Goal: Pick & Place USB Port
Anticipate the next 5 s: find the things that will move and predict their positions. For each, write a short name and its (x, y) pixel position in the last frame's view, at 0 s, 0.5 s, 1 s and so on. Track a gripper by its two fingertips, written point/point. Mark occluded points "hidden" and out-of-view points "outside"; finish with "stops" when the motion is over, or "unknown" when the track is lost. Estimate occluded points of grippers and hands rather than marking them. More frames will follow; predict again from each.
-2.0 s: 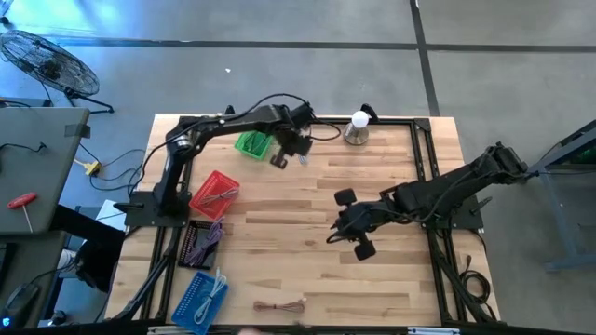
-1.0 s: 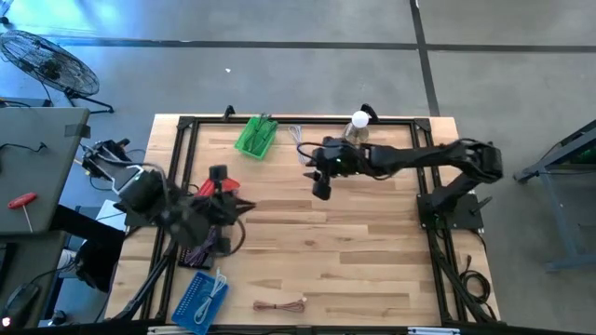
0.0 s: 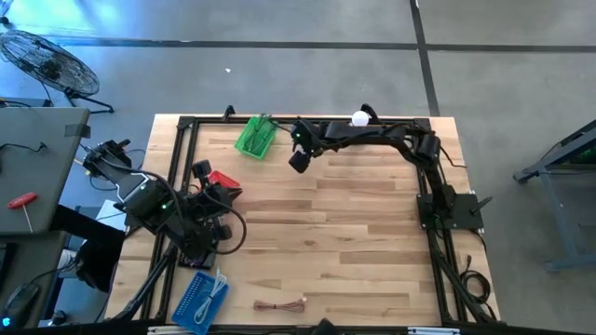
white coiled USB cable: hidden hidden hidden (294, 142) (304, 165) (310, 196) (310, 196) (311, 195) (298, 204) (261, 232) (230, 262)
robot's left gripper: (242, 189)/(242, 190) (241, 190)/(241, 191) (241, 188)/(241, 189) (245, 191)/(246, 192) (252, 191)/(253, 195) (284, 188)/(288, 207) (305, 190)/(306, 208) (306, 176)/(307, 183) (294, 185)/(294, 185) (245, 227)/(245, 227) (213, 269)/(213, 269)
robot's right gripper: (298, 159)/(307, 150) (301, 163)/(309, 154) (308, 160)/(308, 159) (314, 155)/(314, 154) (329, 177)/(330, 175) (333, 207)/(334, 205) (333, 208)/(334, 206) (333, 210)/(334, 208) (332, 215)/(335, 199) (331, 210)/(336, 192) (332, 222)/(337, 204)

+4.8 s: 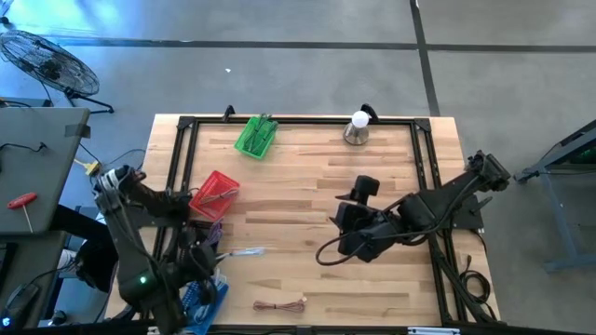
white coiled USB cable: (237, 254) (221, 274) (216, 293) (214, 296) (213, 297) (209, 299) stops
robot's left gripper: (226, 254)/(226, 254) (206, 286)/(206, 286) (203, 310)/(203, 310) (199, 313)/(201, 316) (199, 306)/(207, 313) (247, 293)/(248, 303) (266, 281)/(266, 291) (265, 295)/(264, 304) (266, 294)/(265, 303) (272, 299)/(271, 308) (271, 306)/(270, 315)
robot's right gripper: (331, 216)/(336, 198) (332, 226)/(337, 207) (334, 231)/(338, 213) (336, 241)/(339, 222) (335, 244)/(338, 225) (335, 249)/(338, 230) (342, 262)/(343, 242) (347, 267)/(347, 246) stops

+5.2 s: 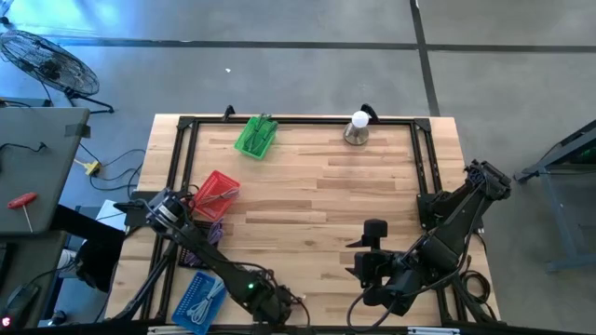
pink coiled USB cable: (279, 305) (278, 303) (274, 278) (263, 217) (251, 155) (221, 178) (218, 191) stops
robot's left gripper: (270, 305)/(269, 314) (268, 294)/(268, 300) (277, 279)/(277, 279) (288, 199)/(288, 199) (240, 165)/(240, 165) (214, 190)/(214, 190) (212, 202)/(212, 202) (212, 202)/(217, 206) (216, 189)/(218, 192) (229, 179)/(229, 179) (222, 191)/(222, 191)
robot's right gripper: (347, 267)/(347, 247) (349, 272)/(349, 252) (348, 270)/(349, 249) (356, 258)/(357, 239) (361, 250)/(363, 231) (352, 247)/(351, 228) (346, 239)/(346, 221) (342, 242)/(342, 224) (341, 227)/(341, 215) (387, 192)/(388, 191) (424, 163)/(424, 163)

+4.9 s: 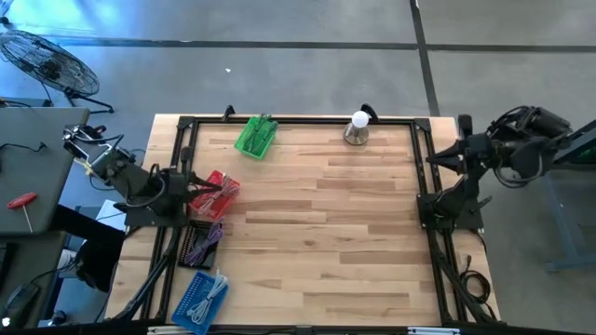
robot's left gripper: (224, 188)/(224, 188) (220, 201)/(220, 201) (226, 222)/(226, 222) (226, 228)/(226, 228) (227, 228)/(227, 228) (228, 225)/(228, 225) (230, 220)/(230, 220) (236, 217)/(236, 217) stops
robot's right gripper: (424, 162)/(424, 162) (424, 177)/(424, 177) (414, 207)/(414, 207) (398, 227)/(398, 227) (392, 233)/(392, 233) (385, 224)/(385, 224) (379, 215)/(379, 215) stops

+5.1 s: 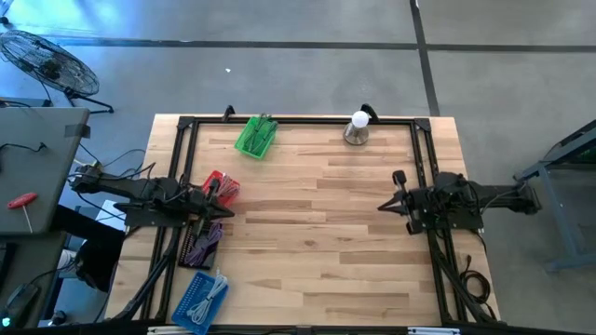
robot's left gripper: (234, 216)/(234, 216) (233, 217)/(233, 217) (233, 217)/(233, 217) (233, 217)/(233, 217) (233, 217)/(233, 217) (235, 213)/(235, 213) (237, 191)/(237, 191) stops
robot's right gripper: (378, 209)/(378, 209) (375, 203)/(375, 203) (371, 199)/(371, 199) (372, 197)/(372, 197) (376, 196)/(376, 196) (375, 192)/(375, 192) (374, 183)/(374, 183) stops

